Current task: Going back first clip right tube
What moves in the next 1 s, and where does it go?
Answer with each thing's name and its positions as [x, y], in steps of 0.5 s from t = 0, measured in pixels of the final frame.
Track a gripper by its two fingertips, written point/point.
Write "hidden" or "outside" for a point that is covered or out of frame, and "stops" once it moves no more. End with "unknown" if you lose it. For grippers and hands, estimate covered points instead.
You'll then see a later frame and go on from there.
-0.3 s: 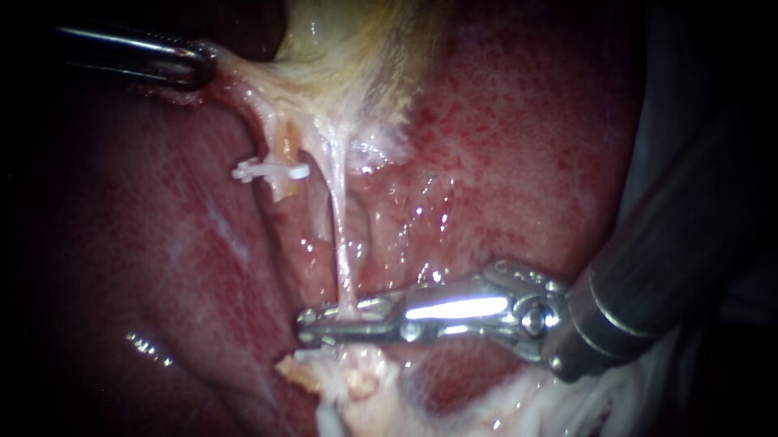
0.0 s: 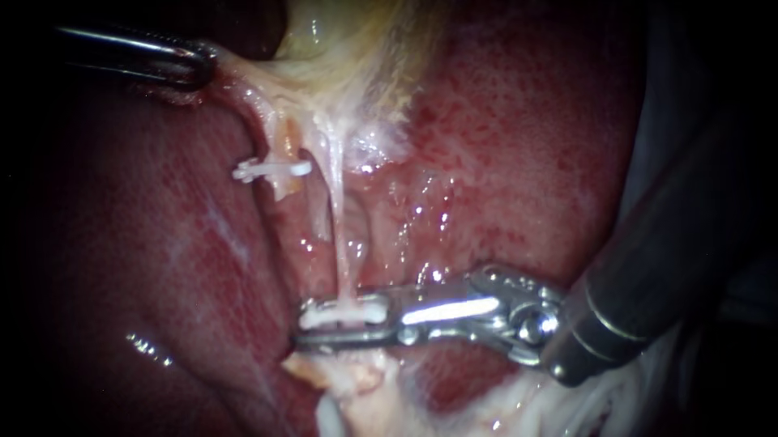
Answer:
white surgical clip: [344, 316] [356, 303] [356, 302]
right gripper: [301, 307]/[297, 341] [365, 260]/[357, 330] [435, 238]/[429, 313]

